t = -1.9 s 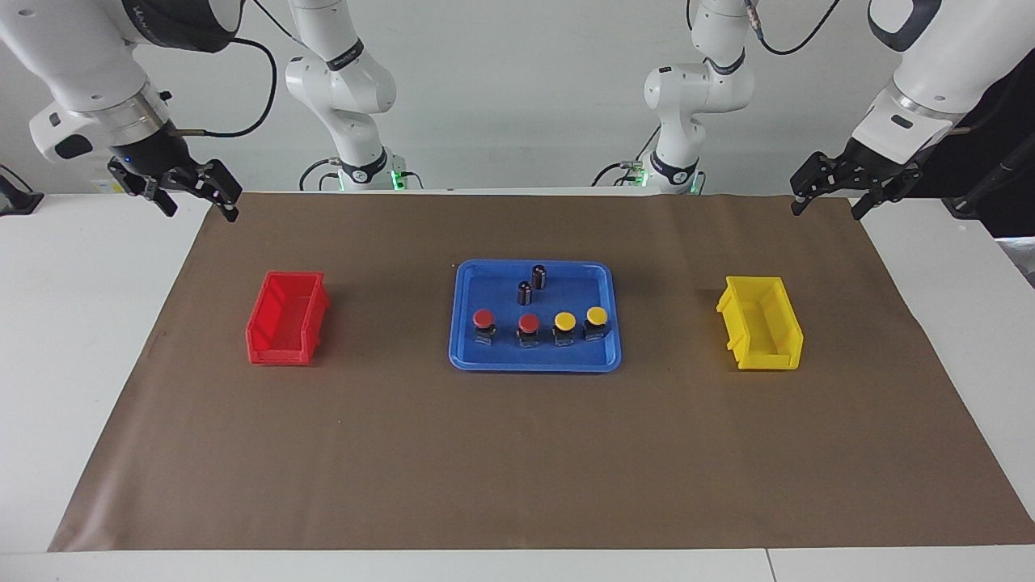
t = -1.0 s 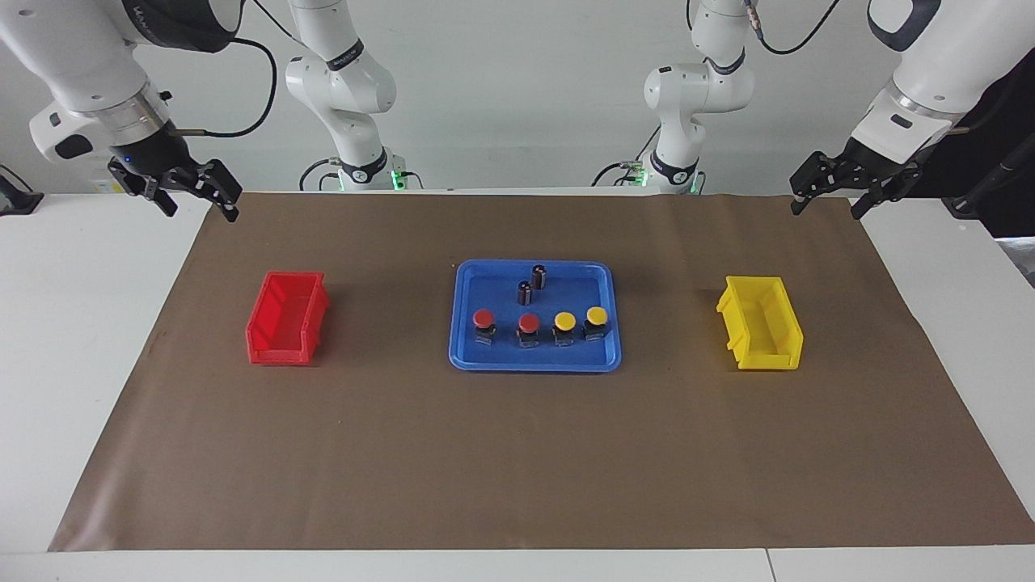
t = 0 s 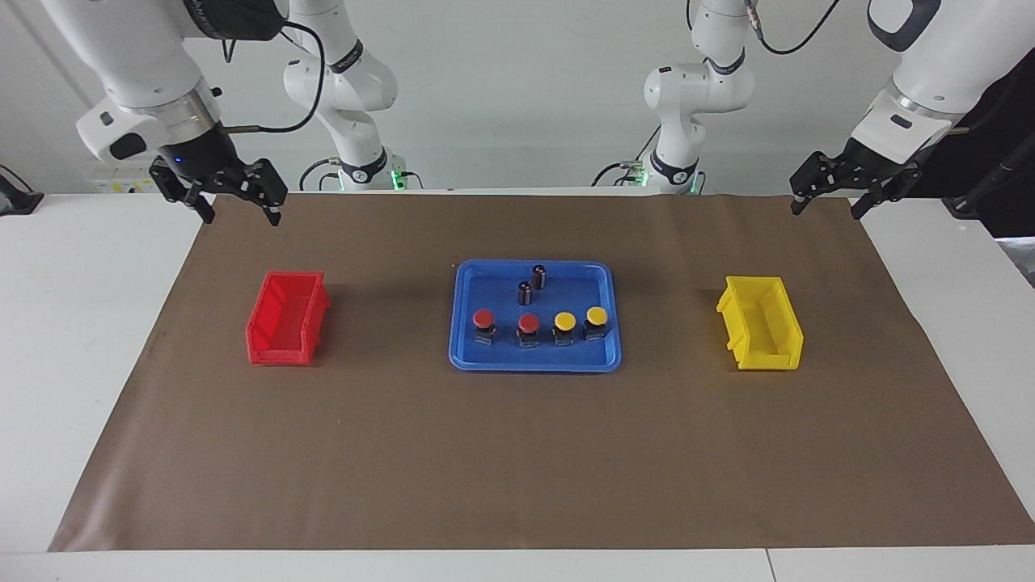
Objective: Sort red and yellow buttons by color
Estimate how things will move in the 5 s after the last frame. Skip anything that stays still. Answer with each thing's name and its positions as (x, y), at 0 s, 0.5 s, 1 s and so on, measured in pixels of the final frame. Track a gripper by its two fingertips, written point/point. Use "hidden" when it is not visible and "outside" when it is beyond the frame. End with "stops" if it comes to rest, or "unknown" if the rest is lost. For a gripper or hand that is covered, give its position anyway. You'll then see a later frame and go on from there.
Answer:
red push button: (484, 327) (484, 327) (484, 327) (484, 327) (483, 327) (477, 325) (371, 300) (289, 283) (284, 290) (288, 295) (293, 299)
robot's left gripper: (799, 210)/(855, 213) (799, 210)/(855, 213) (799, 210)/(855, 213) (799, 210)/(855, 213) (796, 210)/(853, 214) (797, 210)/(853, 214) (772, 236)/(827, 236) (629, 283)/(673, 281) (592, 306)/(629, 304) (586, 320)/(622, 318) (580, 320)/(611, 319)
robot's right gripper: (211, 219)/(273, 222) (414, 302)/(471, 306) (471, 327)/(518, 330) (467, 322)/(507, 324) (465, 326)/(500, 327) (471, 324)/(490, 325) (365, 301)/(388, 301) (276, 281)/(298, 278) (266, 288)/(287, 284) (276, 296)/(296, 293) (276, 297)/(302, 293)

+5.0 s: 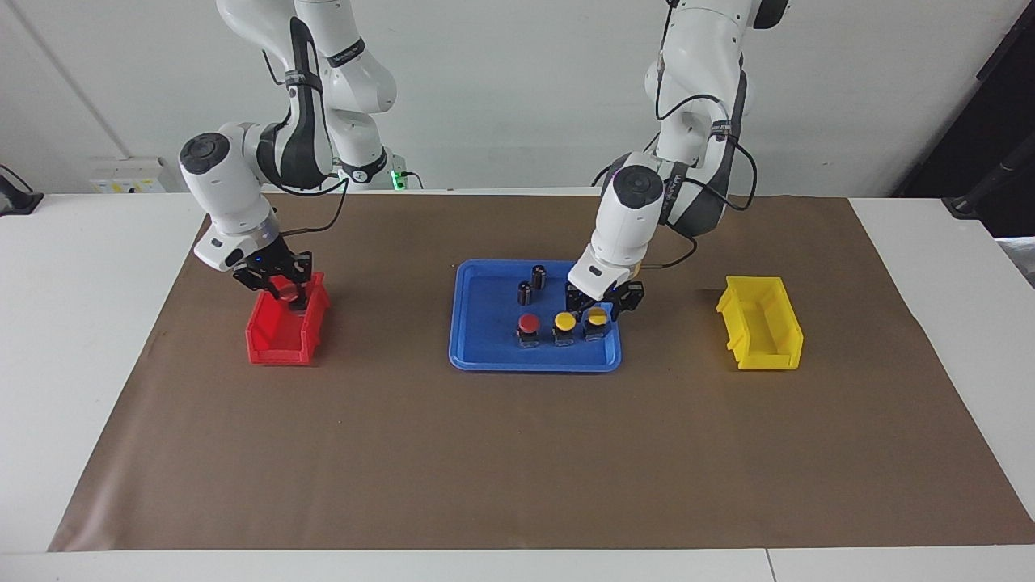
red push button: (529, 330) (529, 330) (529, 330) (529, 330) (529, 330) (529, 330) (529, 330) (524, 328) (461, 312) (337, 293) (272, 296)
yellow push button: (595, 323) (597, 313) (640, 308) (746, 311) (788, 307) (764, 303) stops
robot's left gripper: (579, 319)/(612, 319) (587, 321)/(606, 320) (611, 296)/(631, 294) (763, 303)/(785, 303) (785, 302)/(805, 303) (757, 299)/(776, 300) (752, 302)/(772, 304) (752, 293)/(781, 296) (785, 230)/(838, 236) (804, 207)/(863, 213) (680, 283)/(731, 284)
robot's right gripper: (278, 297)/(301, 293) (251, 285)/(286, 279) (369, 285)/(409, 284) (479, 303)/(517, 305) (518, 320)/(552, 323) (512, 326)/(546, 329) (512, 328)/(543, 330) (517, 328)/(536, 329) (459, 313)/(481, 314) (286, 278)/(310, 276) (260, 295)/(283, 291)

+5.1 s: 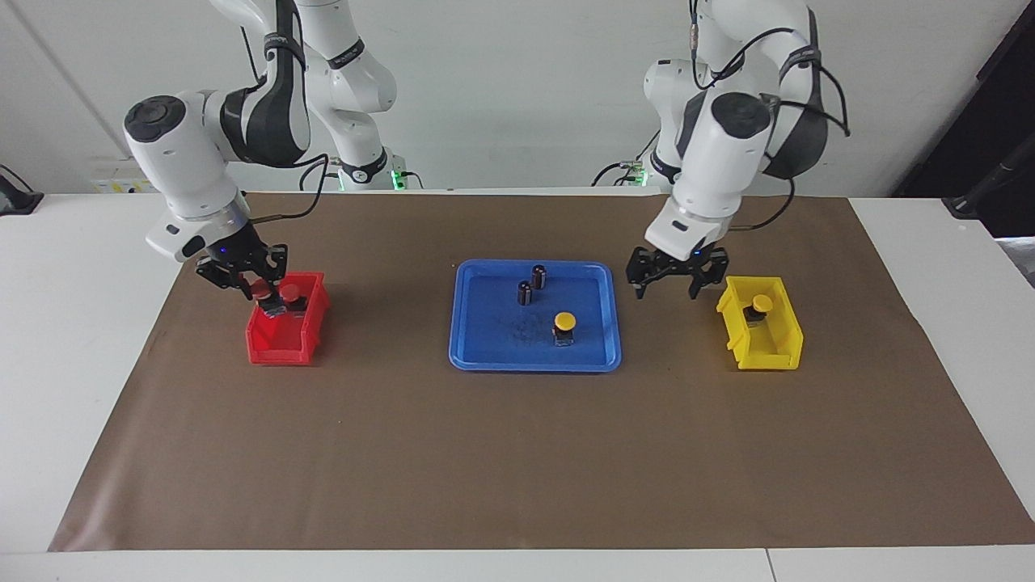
red push button: (267, 297) (270, 310) (282, 322) stops
yellow push button: (564, 328) (564, 328) (564, 328) (565, 328) (566, 328) (596, 318) (740, 325) (777, 336) (780, 339) (772, 336) (768, 337)
robot's left gripper: (647, 294)/(697, 294) (572, 315)/(617, 314) (549, 324)/(590, 321) (555, 330)/(586, 327) (559, 330)/(578, 327) (587, 319)/(607, 316) (748, 323)/(771, 323) (781, 330)/(804, 330) (783, 338)/(804, 339) (771, 334)/(791, 335) (765, 336)/(785, 336)
robot's right gripper: (253, 296)/(276, 292) (255, 309)/(277, 306) (269, 325)/(290, 322) (264, 325)/(299, 319) (229, 295)/(280, 287) (213, 212)/(273, 214) (173, 208)/(230, 213) (179, 202)/(236, 207) (188, 203)/(246, 207) stops

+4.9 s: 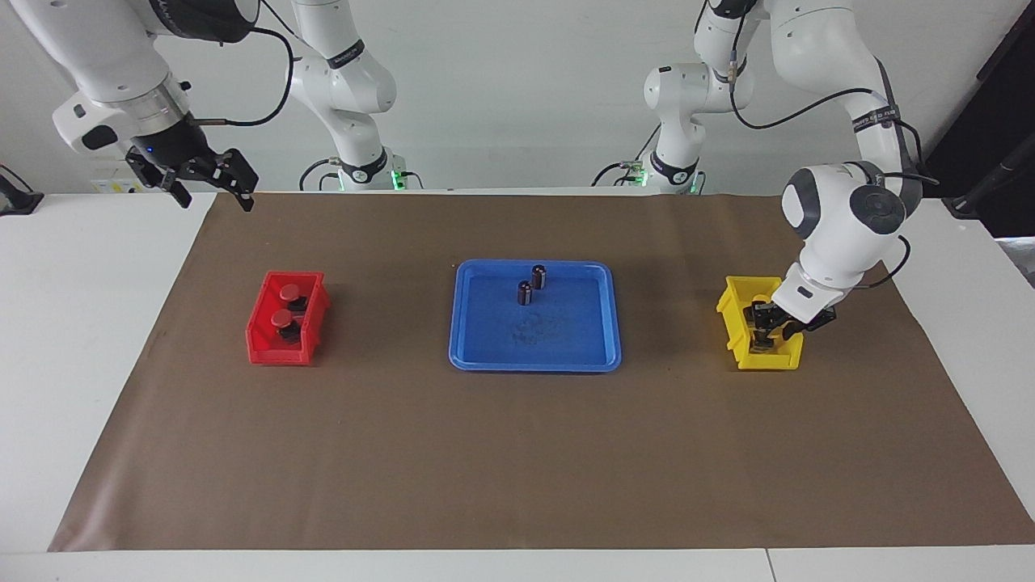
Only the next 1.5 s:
robot's left gripper: (765, 336)/(785, 336) (768, 335)/(793, 335) (769, 334)/(799, 335) (791, 298)/(845, 299)

